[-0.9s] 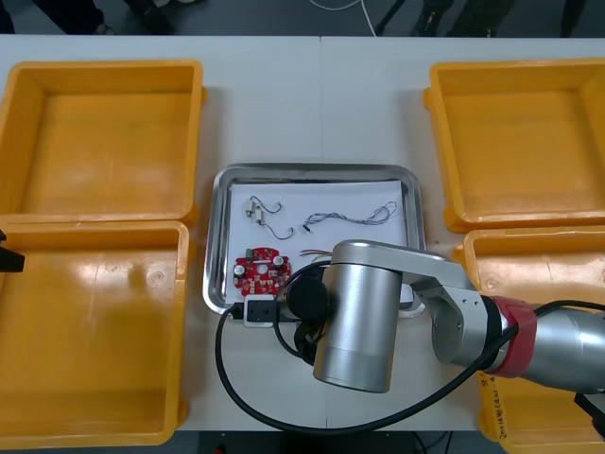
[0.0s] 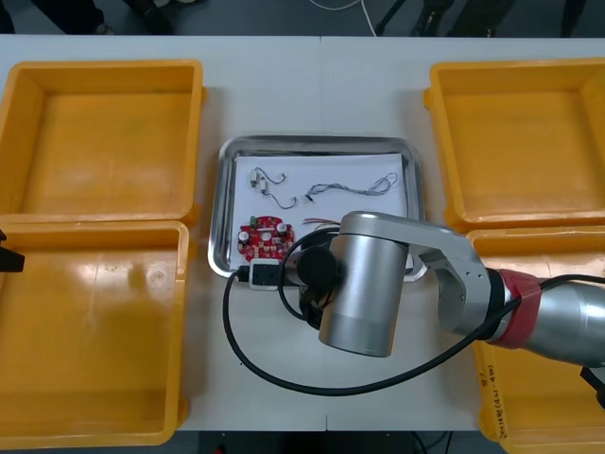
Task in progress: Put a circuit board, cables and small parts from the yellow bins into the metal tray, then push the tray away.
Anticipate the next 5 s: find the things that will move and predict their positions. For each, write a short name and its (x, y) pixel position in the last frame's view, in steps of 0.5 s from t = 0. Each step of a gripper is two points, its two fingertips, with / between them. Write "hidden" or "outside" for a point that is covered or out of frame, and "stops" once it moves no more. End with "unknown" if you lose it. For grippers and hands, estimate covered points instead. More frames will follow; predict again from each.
metal tray: (318, 208) (327, 187) (322, 168) (317, 153) (312, 138) (307, 123) (311, 111) (314, 98) (316, 92) stops
red circuit board: (266, 238) (273, 210) (269, 191) (266, 177) (262, 163) (258, 149) (263, 138) (266, 125) (268, 119) stops
grey cable: (353, 187) (363, 172) (358, 156) (353, 141) (348, 126) (343, 112) (346, 100) (348, 89) (350, 84) stops
small white wired parts: (270, 187) (283, 162) (280, 146) (276, 132) (272, 119) (268, 106) (271, 96) (274, 84) (276, 79) stops
multicoloured cable: (350, 237) (356, 219) (352, 201) (348, 185) (343, 170) (339, 154) (342, 142) (344, 129) (346, 123) stops
right gripper: (315, 285)/(316, 272) (317, 258)/(319, 246) (313, 238)/(315, 226) (310, 221)/(312, 209) (307, 204)/(308, 193) (303, 187)/(305, 176) (307, 174)/(310, 163) (310, 159)/(313, 148) (312, 153)/(315, 142) (314, 152)/(316, 141) (312, 159)/(317, 138)

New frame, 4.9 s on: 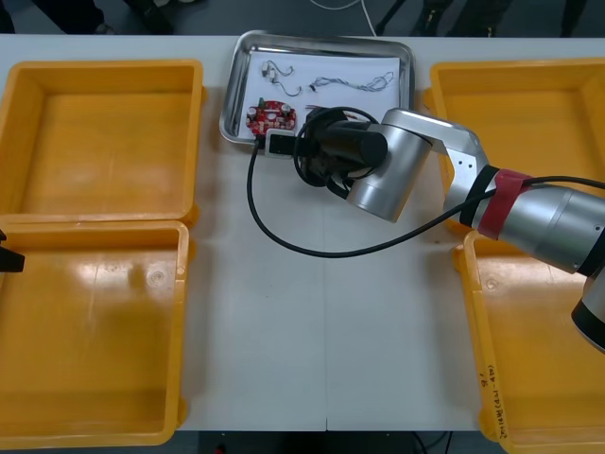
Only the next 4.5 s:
right gripper: (313, 156)/(317, 139) (309, 170)/(317, 134) (295, 187)/(304, 147) (351, 218)/(350, 181) (407, 248)/(396, 215) (483, 235)/(476, 212) (546, 222)/(558, 190) (582, 242)/(598, 209) (590, 235)/(603, 202) (590, 222)/(603, 191)

